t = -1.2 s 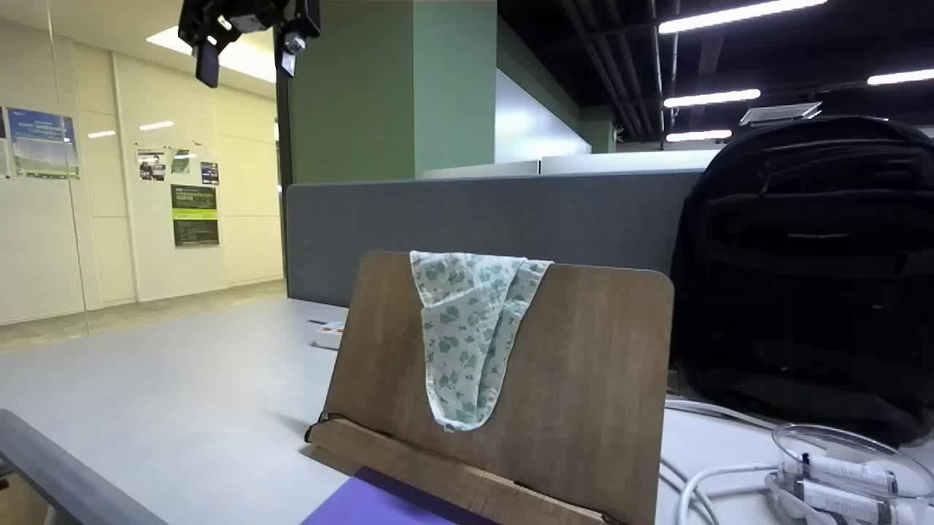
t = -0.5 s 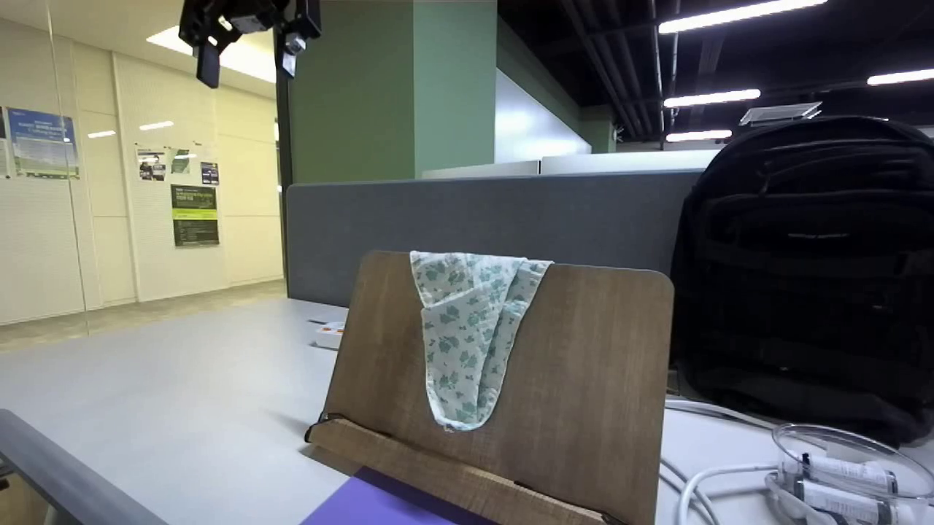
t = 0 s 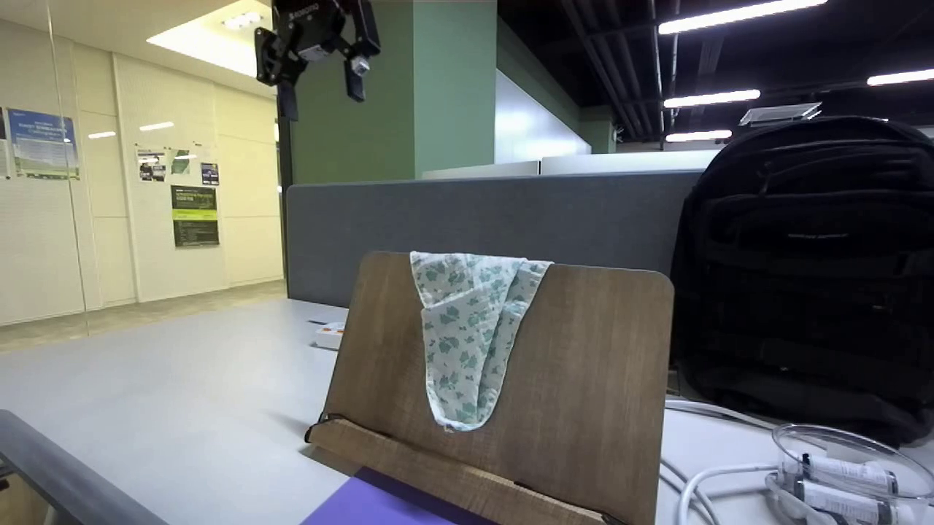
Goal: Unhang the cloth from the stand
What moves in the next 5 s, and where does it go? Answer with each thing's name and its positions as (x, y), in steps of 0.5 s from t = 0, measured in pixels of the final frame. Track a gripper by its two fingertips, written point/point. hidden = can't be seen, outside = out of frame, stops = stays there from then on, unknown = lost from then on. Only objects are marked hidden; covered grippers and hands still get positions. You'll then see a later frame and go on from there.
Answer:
floral cloth: (471, 327) (471, 327) (471, 327) (471, 327) (471, 327) (471, 327) (470, 328) (468, 330) (460, 323) (413, 271) (329, 288)
gripper: (356, 100)/(295, 118) (431, 131)/(371, 142) (456, 139)/(394, 148) (510, 169)/(436, 180) (519, 234)/(443, 232) (512, 264)/(437, 256) (538, 276)/(464, 272) (526, 290)/(485, 287) (485, 284)/(481, 284) (417, 226)/(415, 226) (321, 236)/(319, 236)

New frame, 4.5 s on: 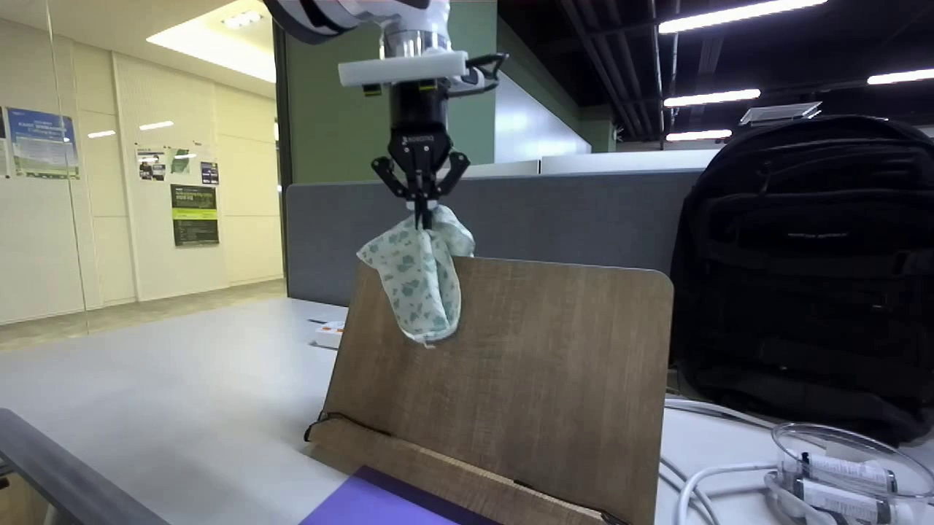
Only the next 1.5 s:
floral cloth: (419, 270) (334, 287) (296, 321) (280, 362)
gripper: (424, 229)/(421, 229) (327, 232)/(324, 232) (289, 295)/(286, 296) (271, 326)/(254, 328)

